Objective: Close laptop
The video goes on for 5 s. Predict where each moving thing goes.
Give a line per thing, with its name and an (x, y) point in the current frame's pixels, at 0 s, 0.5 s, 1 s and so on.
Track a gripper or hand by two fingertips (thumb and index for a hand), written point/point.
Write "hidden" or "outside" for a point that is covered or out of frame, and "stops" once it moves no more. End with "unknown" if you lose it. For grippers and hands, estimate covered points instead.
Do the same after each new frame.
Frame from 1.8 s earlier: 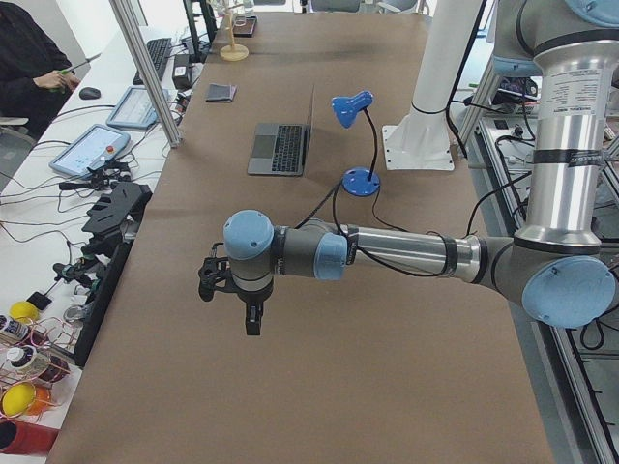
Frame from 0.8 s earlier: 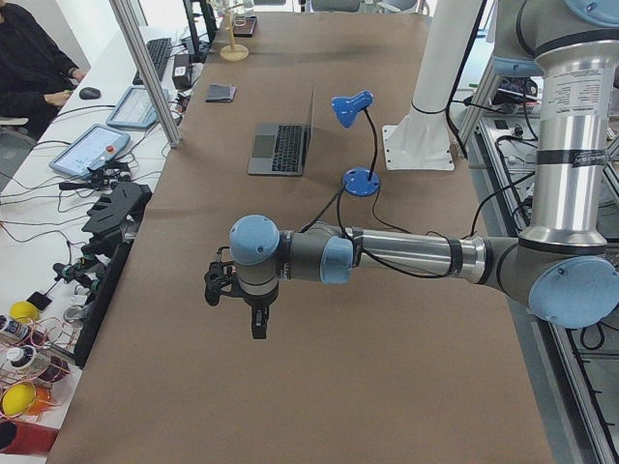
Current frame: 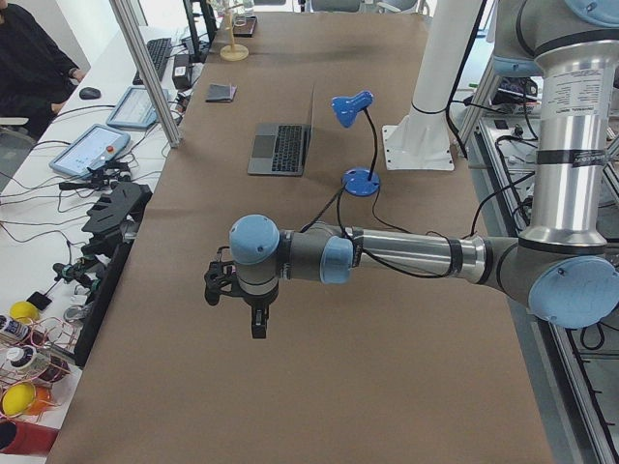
hand on the left: (63, 103)/(62, 108) (59, 109)/(57, 115) (54, 115)/(52, 121) (53, 118)/(51, 124) stops
robot's left gripper: (261, 331)/(264, 295) (260, 328)/(264, 293) (248, 308)/(252, 275) (246, 287)/(254, 258) (255, 257)/(260, 230) (285, 219)/(285, 195) (311, 197)/(311, 173) (331, 180)/(330, 159) (334, 160)/(334, 155) (333, 146)/(333, 146) (315, 134)/(315, 134)
robot's right gripper: (304, 15)/(302, 9) (304, 15)/(302, 8) (298, 16)/(294, 9) (290, 28)/(287, 22) (297, 45)/(295, 40) (309, 57)/(307, 52) (328, 79)/(326, 76) (339, 92)/(336, 89) (338, 98)/(336, 96) (331, 103)/(331, 103) (314, 103)/(314, 103)

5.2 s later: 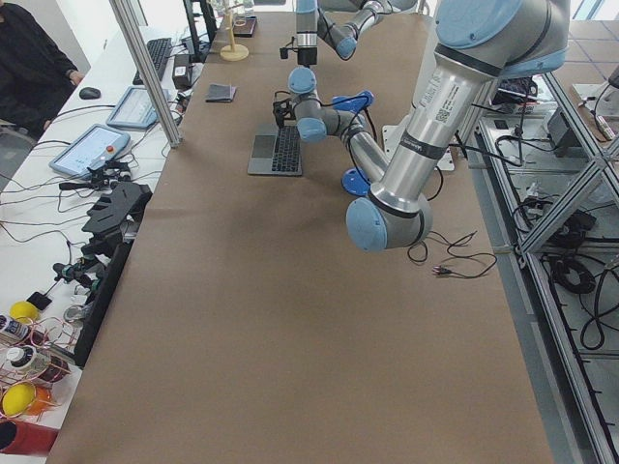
robot's left gripper: (301, 133)/(301, 133) (283, 140)/(283, 140) (277, 145)/(277, 145) (265, 155)/(265, 155) (262, 160)/(262, 160) (261, 160)/(261, 160) (259, 159)/(259, 159) (256, 158)/(256, 158) (247, 150)/(247, 150) (235, 173)/(234, 166) (214, 239)/(216, 212)
robot's right gripper: (306, 104)/(306, 104) (286, 108)/(286, 108) (274, 119)/(274, 119) (269, 125)/(269, 125) (266, 129)/(266, 129) (268, 131)/(268, 131) (269, 132)/(269, 132) (266, 130)/(266, 130) (257, 111)/(257, 110) (253, 82)/(254, 76) (265, 46)/(265, 37)

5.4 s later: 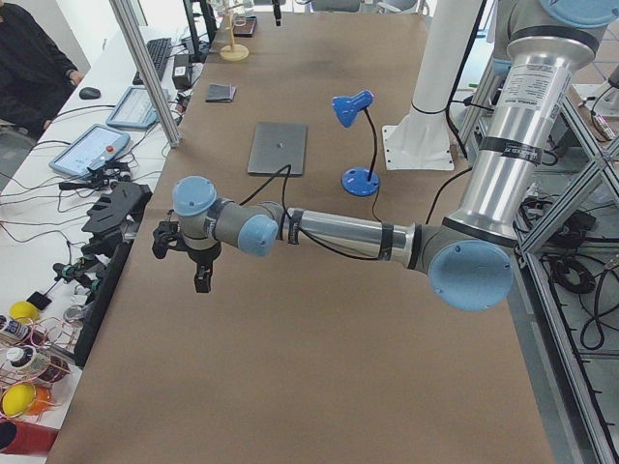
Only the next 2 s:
robot's left gripper: (208, 288)/(213, 258) (224, 327)/(230, 295) (232, 346)/(238, 310) (240, 344)/(244, 307) (240, 343)/(244, 307)
robot's right gripper: (280, 30)/(278, 20) (297, 21)/(294, 12) (313, 17)/(310, 10) stops

